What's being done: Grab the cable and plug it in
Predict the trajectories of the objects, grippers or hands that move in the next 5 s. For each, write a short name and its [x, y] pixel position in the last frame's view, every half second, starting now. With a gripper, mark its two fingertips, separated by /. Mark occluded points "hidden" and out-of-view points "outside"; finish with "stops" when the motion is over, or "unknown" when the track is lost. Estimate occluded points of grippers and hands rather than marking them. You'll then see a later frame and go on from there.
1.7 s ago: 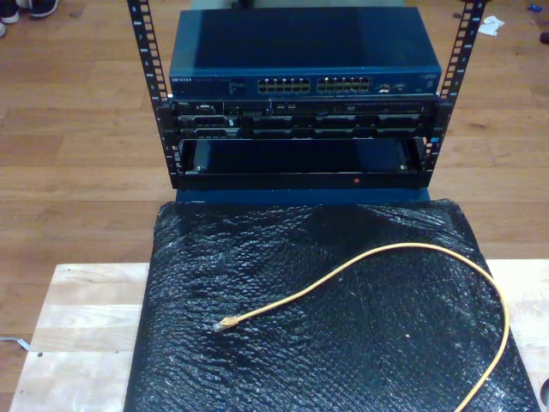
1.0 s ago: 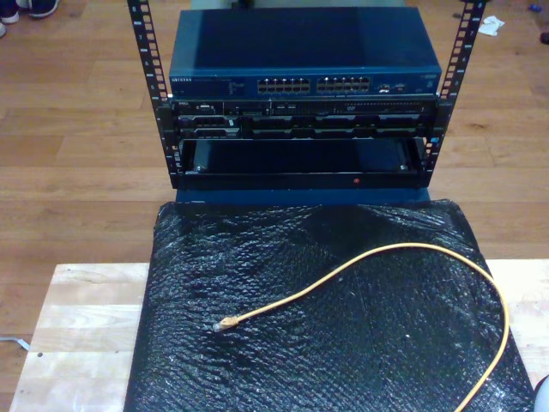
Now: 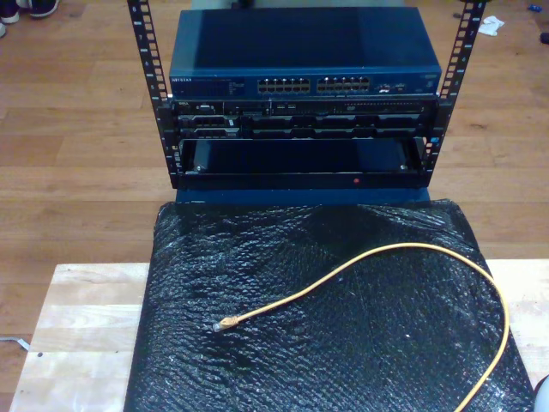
left gripper: outside outside outside outside outside outside [30, 390]/[2, 410] [46, 369]/[12, 410] [65, 363]/[30, 410] [69, 362]/[35, 410] [71, 363]/[37, 410]
right gripper: outside outside outside outside outside outside outside outside outside [479, 131]/[496, 186] [424, 156]/[442, 212]

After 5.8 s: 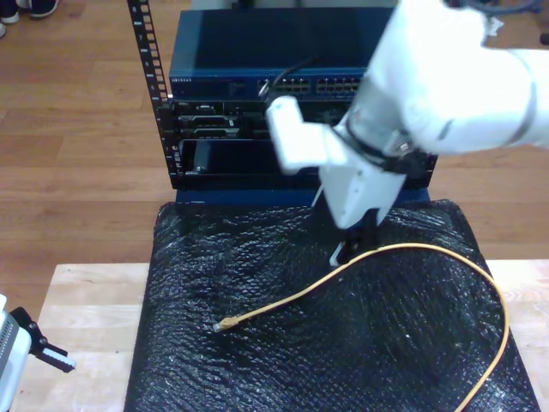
right gripper: [313, 206]/[334, 264] [262, 253]/[277, 305] [244, 288]/[264, 333] [242, 292]/[260, 334] [239, 297]/[256, 335] [238, 302]/[253, 336] [239, 305]/[252, 335] [239, 307]/[250, 332] [240, 311]/[248, 328] [240, 314]/[246, 326] [241, 315]/[246, 326]

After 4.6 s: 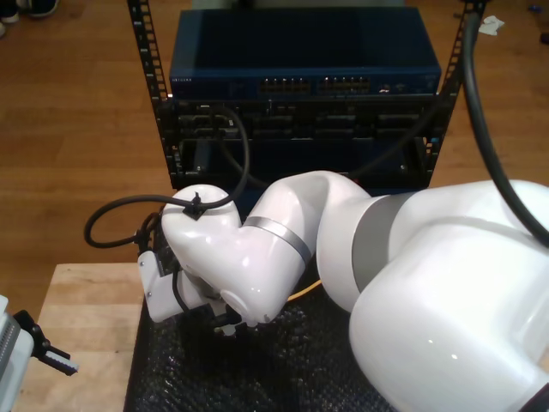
yellow ethernet cable: [395, 246] [395, 246] [400, 246] [418, 246] [436, 247] [448, 250] [451, 254] [448, 256] [442, 259] [438, 260] [436, 261]
left gripper: [77, 370]/[43, 410] [77, 370]/[43, 410] [78, 370]/[44, 410] [90, 363]/[58, 410] [135, 334]/[110, 395] [197, 286]/[183, 350] [223, 238]/[218, 296] [252, 210]/[250, 267] [253, 205]/[251, 262] [262, 204]/[259, 259] [270, 209]/[266, 252]
right gripper: [240, 314]/[245, 325] [241, 316]/[246, 326] [249, 305]/[253, 316] [270, 278]/[274, 291] [293, 257]/[295, 269] [307, 238]/[308, 251] [311, 233]/[313, 248] [306, 231]/[308, 247] [295, 231]/[297, 246] [288, 231]/[290, 245] [285, 231]/[287, 246]

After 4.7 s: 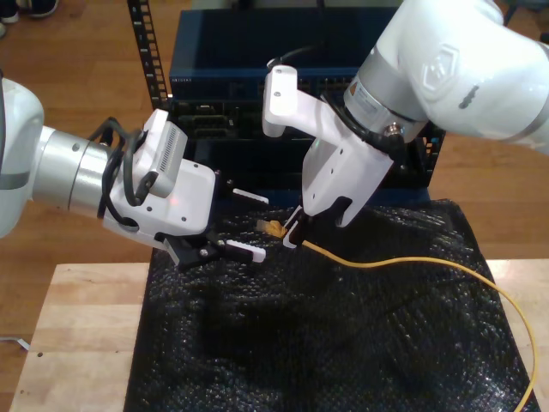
yellow ethernet cable: [437, 261] [435, 261] [435, 261] [435, 262] [435, 261] [431, 260] [423, 259] [411, 262] [398, 265] [393, 271] [389, 282]
left gripper: [268, 203]/[263, 256] [271, 214]/[269, 249] [274, 215]/[273, 244] [274, 221]/[273, 241] [274, 221]/[273, 239] [270, 215]/[269, 231] [261, 204]/[259, 220] [249, 201]/[248, 215] [235, 195]/[232, 207] [231, 193]/[229, 204] [226, 196]/[224, 206]
right gripper: [286, 231]/[288, 245] [284, 231]/[287, 246] [284, 232]/[287, 247] [284, 232]/[287, 247] [284, 216]/[289, 256] [286, 194]/[290, 249] [290, 163]/[296, 223] [298, 146]/[315, 220] [304, 144]/[326, 226] [283, 146]/[304, 231] [244, 147]/[266, 236]

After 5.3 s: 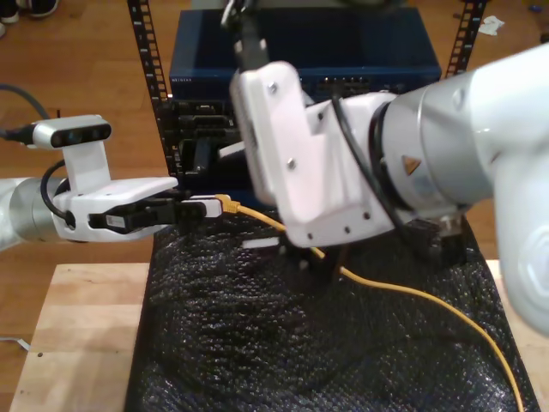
yellow ethernet cable: [386, 286] [377, 287] [375, 291] [373, 292] [372, 291] [374, 289] [380, 277] [380, 279] [376, 285] [376, 284] [377, 278]
left gripper: [222, 199]/[220, 209] [212, 191]/[210, 200] [208, 197]/[207, 203] [204, 197]/[203, 202] [202, 196]/[201, 200] [202, 196]/[201, 200] [203, 197]/[202, 201] [202, 197]/[202, 201] [200, 196]/[199, 200] [199, 196]/[198, 200] [200, 196]/[192, 201]
right gripper: [220, 154]/[243, 245] [211, 158]/[234, 251] [210, 158]/[229, 242] [210, 169]/[223, 231] [209, 177]/[219, 224] [209, 177]/[216, 218] [209, 172]/[216, 210] [206, 176]/[212, 213] [200, 184]/[205, 216] [200, 187]/[205, 212] [201, 190]/[205, 210]

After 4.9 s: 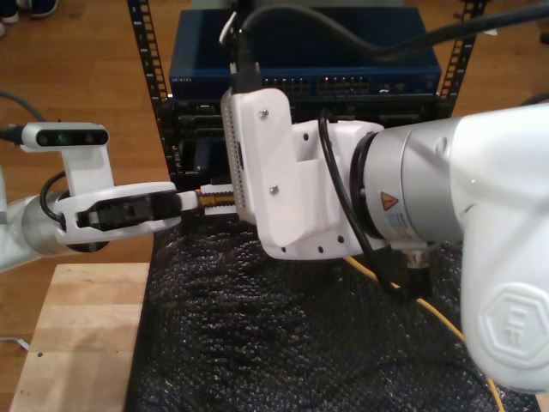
yellow ethernet cable: [377, 278] [377, 278] [380, 279] [396, 271] [418, 259] [430, 253] [442, 247] [452, 243] stops
left gripper: [197, 197]/[196, 201] [212, 195]/[175, 203] [226, 194]/[166, 203] [227, 190]/[173, 199] [205, 177]/[168, 192] [155, 198]/[127, 222] [104, 219]/[86, 251] [63, 236]/[53, 275] outside outside outside
right gripper: [201, 190]/[205, 210] [200, 191]/[204, 210] [204, 183]/[209, 204] [229, 159]/[232, 180] [272, 130]/[272, 149] [295, 125]/[294, 144] [319, 121]/[316, 138] [337, 117]/[334, 134] stops

